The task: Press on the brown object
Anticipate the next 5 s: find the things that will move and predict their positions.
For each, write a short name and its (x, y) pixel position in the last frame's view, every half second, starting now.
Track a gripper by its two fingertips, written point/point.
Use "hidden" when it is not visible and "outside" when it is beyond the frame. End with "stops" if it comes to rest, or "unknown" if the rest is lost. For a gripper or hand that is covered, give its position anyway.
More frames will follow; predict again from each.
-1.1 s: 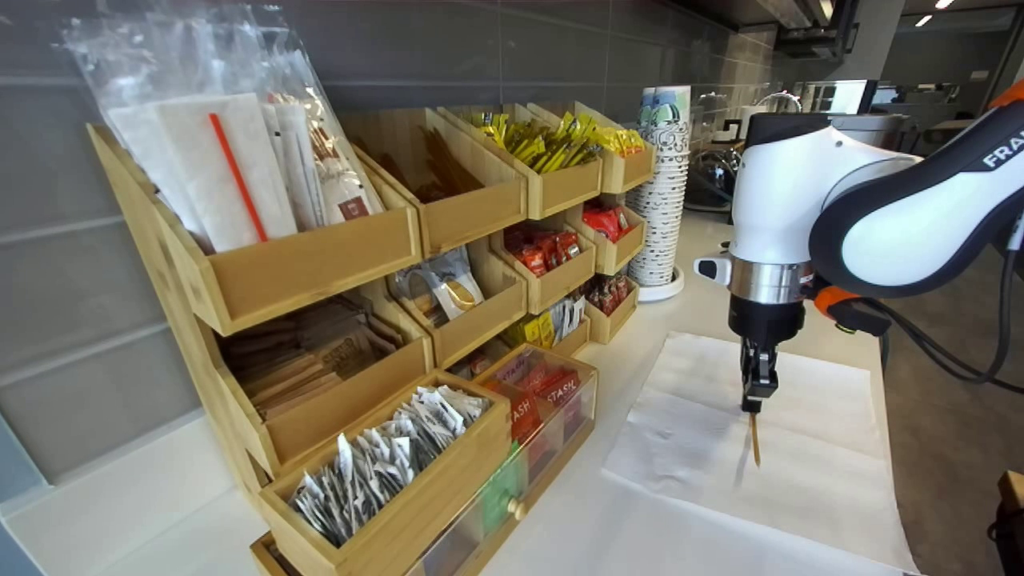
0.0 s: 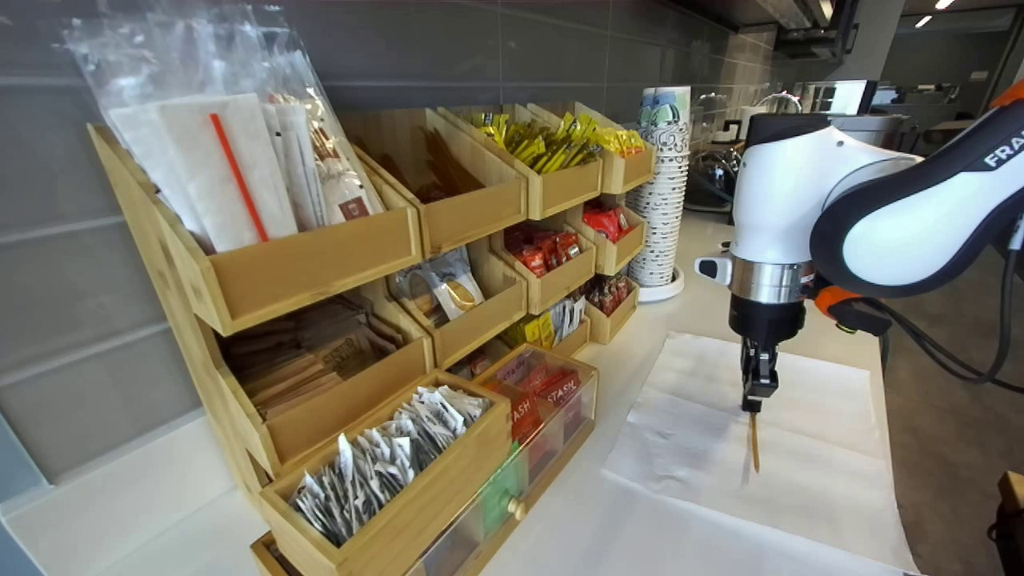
gripper: (752, 407)/(752, 407) (768, 396)/(768, 397) (773, 390)/(773, 391) (770, 406)/(770, 406) (755, 412)/(755, 412) (745, 414)/(745, 414) (746, 413)/(746, 413) (748, 412)/(748, 413) (749, 405)/(749, 405) (768, 414)/(768, 414) (768, 415)/(768, 415)

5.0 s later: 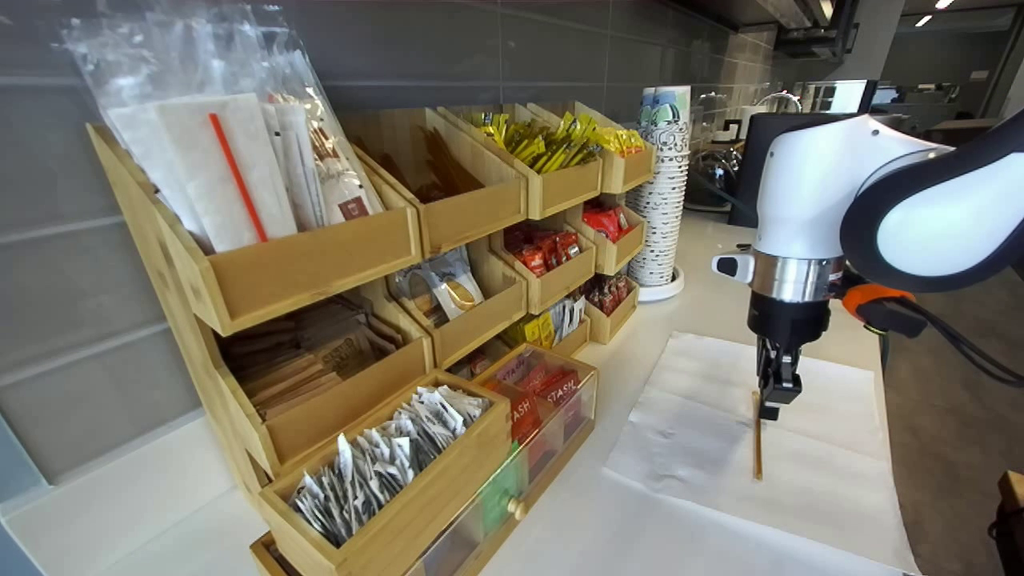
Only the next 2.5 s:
gripper: (768, 415)/(768, 415) (766, 418)/(767, 419) (759, 418)/(759, 418) (753, 415)/(753, 415) (751, 410)/(751, 410) (746, 409)/(746, 409)

